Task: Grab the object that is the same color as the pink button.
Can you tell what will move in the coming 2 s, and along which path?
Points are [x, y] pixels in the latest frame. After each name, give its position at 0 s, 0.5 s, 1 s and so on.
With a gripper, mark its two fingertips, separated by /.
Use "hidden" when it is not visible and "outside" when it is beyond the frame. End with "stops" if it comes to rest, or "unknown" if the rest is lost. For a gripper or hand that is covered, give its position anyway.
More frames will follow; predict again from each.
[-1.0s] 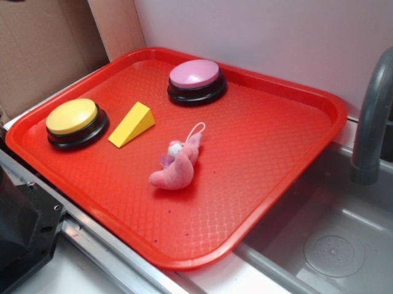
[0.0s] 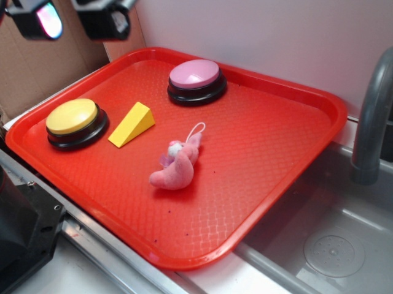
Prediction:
pink plush bunny: [177, 164] [177, 164] [173, 164] [168, 165] [160, 157]
robot's right gripper: [61, 44]/[115, 42] [126, 121]/[180, 118] [149, 159]/[200, 160] [158, 170]/[206, 171] [162, 171]/[194, 174]

